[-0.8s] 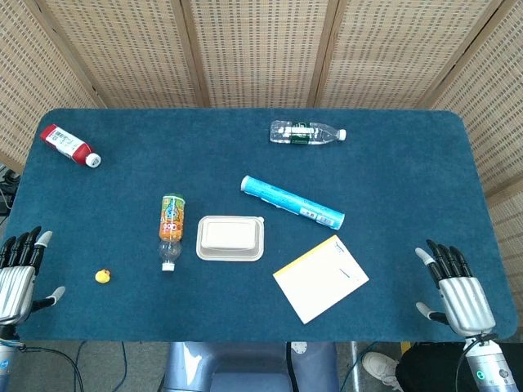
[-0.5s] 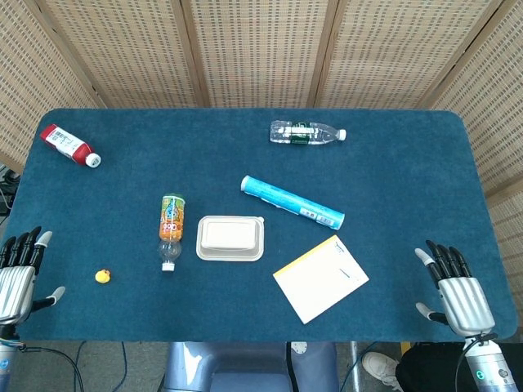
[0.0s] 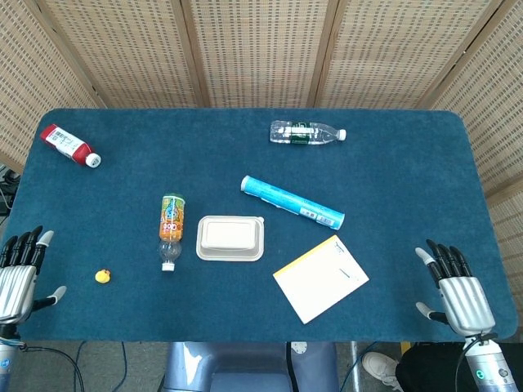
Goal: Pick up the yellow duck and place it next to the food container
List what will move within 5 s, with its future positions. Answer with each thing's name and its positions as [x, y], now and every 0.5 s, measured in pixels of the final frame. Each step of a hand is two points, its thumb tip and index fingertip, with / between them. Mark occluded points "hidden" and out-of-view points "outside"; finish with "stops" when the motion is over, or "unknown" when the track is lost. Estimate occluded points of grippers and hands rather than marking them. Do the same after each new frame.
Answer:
yellow duck: [103, 277] [103, 277] [103, 277] [103, 277] [103, 277] [103, 277] [103, 277] [101, 279] [97, 280] [100, 272] [123, 253]
left robot hand: [65, 288]/[52, 232] [71, 293]/[61, 238] [73, 295]/[72, 250] [76, 296]/[81, 261] [82, 292]/[87, 261] [90, 289]/[95, 262] [100, 287]/[104, 265] [102, 287]/[105, 271] [99, 287]/[102, 272] [101, 280]/[105, 264] [124, 261]/[128, 245]

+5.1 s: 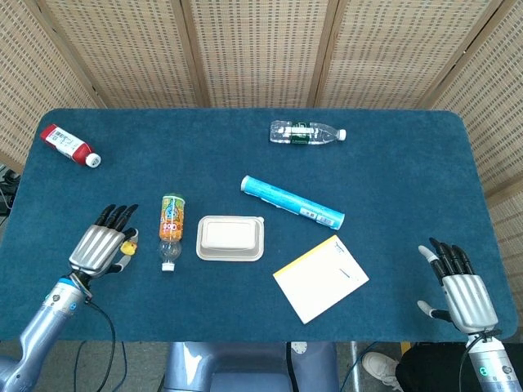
yellow duck: [128, 248] [188, 251] hidden hidden hidden hidden hidden hidden hidden hidden [222, 267]
left robot hand: [129, 256]/[134, 241] [186, 258]/[195, 244] [211, 280]/[222, 266] [217, 283]/[230, 269] [217, 279]/[231, 272] [219, 274]/[234, 269] [219, 272]/[233, 267] [219, 272]/[233, 266] [219, 273]/[236, 265] [219, 274]/[244, 259] [196, 254]/[222, 224]
right robot hand: [419, 302]/[420, 247] [423, 300]/[427, 243] [427, 298]/[432, 242] [427, 298]/[431, 242] [427, 297]/[432, 242] [428, 297]/[433, 241] [429, 295]/[435, 239] stops

